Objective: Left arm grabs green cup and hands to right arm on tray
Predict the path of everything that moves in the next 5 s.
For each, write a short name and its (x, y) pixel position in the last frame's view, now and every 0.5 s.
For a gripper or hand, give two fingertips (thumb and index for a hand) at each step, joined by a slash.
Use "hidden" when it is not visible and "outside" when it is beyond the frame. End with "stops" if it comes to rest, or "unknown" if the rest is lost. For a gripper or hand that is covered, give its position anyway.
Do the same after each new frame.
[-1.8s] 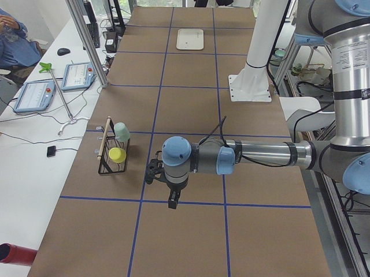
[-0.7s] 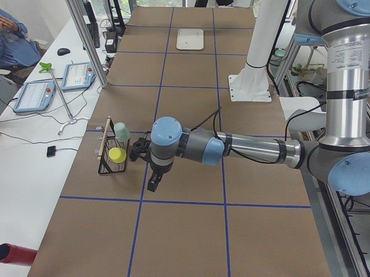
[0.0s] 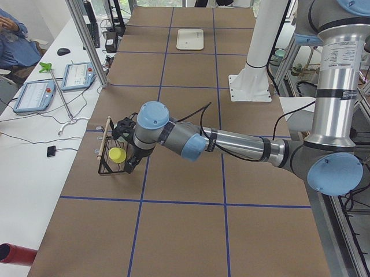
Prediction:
pale green cup: (122, 132) (122, 132) (122, 132) (122, 132) (122, 132) (122, 131) (120, 128) (119, 125) (120, 116) (129, 97) (141, 71)
human hand on the left: (11, 21)/(17, 28) (11, 22)/(17, 28) (11, 22)/(17, 28) (10, 23)/(15, 29) (8, 25)/(11, 30) (7, 28)/(8, 33) (11, 45)/(13, 50) (15, 62)/(17, 67) (17, 73)/(20, 78) stops
human hand on the right: (4, 18)/(1, 23) (4, 19)/(1, 23) (4, 19)/(1, 23) (9, 23)/(7, 27) (19, 30)/(19, 34) (28, 37)/(30, 41) (32, 41)/(35, 44) (37, 45)/(40, 48) (39, 47)/(43, 50) stops
robot's left gripper: (128, 166)/(141, 149) (125, 136)/(135, 121) (119, 128)/(128, 115) (116, 128)/(124, 116) (116, 133)/(123, 121) (118, 133)/(125, 122) (119, 133)/(125, 125) (115, 129)/(120, 122) (118, 121)/(124, 113) (126, 101)/(130, 92) (139, 77)/(141, 67)
robot's right gripper: outside (169, 9)/(165, 5) (166, 17)/(163, 13) (167, 19)/(163, 15) (167, 19)/(163, 16) (167, 20)/(163, 16) (167, 19)/(163, 16) (167, 19)/(163, 15) (167, 19)/(163, 15) (166, 19)/(162, 16) (162, 19)/(159, 17)

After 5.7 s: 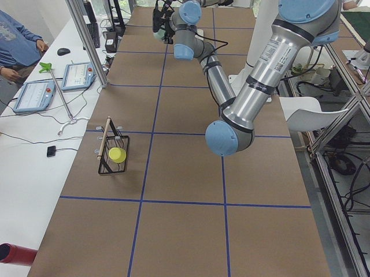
robot's left gripper: (163, 40)/(163, 27) (174, 26)/(174, 12) (180, 21)/(180, 8) (188, 18)/(189, 4) (192, 14)/(193, 0) (192, 14)/outside (192, 14)/(192, 0) (193, 14)/(193, 1) (194, 14)/(194, 1) (194, 16)/outside (192, 18)/outside
robot's right gripper: (163, 11)/(160, 16) (173, 3)/(168, 15) outside/(179, 12) outside/(184, 10) outside/(187, 10) outside/(191, 7) outside/(193, 7) outside/(193, 4) outside/(194, 3) outside outside

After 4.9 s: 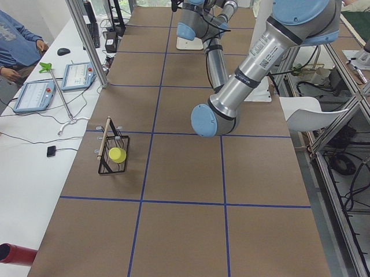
pale green cup: hidden hidden (170, 22) (170, 17) (170, 13) (170, 9) (175, 12) (181, 15) (187, 24) (190, 30) (189, 33)
robot's left gripper: (192, 18)/outside (190, 20)/(191, 0) (183, 28)/(184, 10) (167, 47)/(168, 31) (150, 76)/(154, 63) (145, 118)/(154, 106) (157, 167)/(163, 151) (172, 207)/(178, 187) (176, 214)/(181, 192) stops
robot's right gripper: outside (181, 7)/(181, 8) (168, 19)/(168, 19) (159, 15)/(159, 16) (160, 7)/(160, 7) (169, 7)/(169, 7) (176, 9)/(175, 9) (181, 14)/(181, 14) (188, 26)/(188, 26) (193, 34)/(193, 33) (189, 38)/(188, 35)

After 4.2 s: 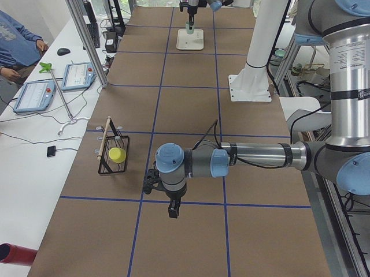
pale green cup: (190, 28) (189, 31) (189, 35) stops
robot's left gripper: (176, 213)/(180, 192) (175, 213)/(179, 192) (174, 213)/(179, 192) (174, 213)/(179, 192) (172, 207)/(177, 186) (171, 198)/(177, 178) (172, 200)/(177, 179) (173, 200)/(179, 179) (174, 201)/(179, 181) (174, 202)/(180, 181) (176, 203)/(181, 182)
robot's right gripper: (191, 30)/(191, 30) (192, 36)/(192, 35) (185, 35)/(184, 31) (179, 21)/(177, 14) (181, 9)/(177, 3) (190, 6)/outside (195, 5)/outside stops

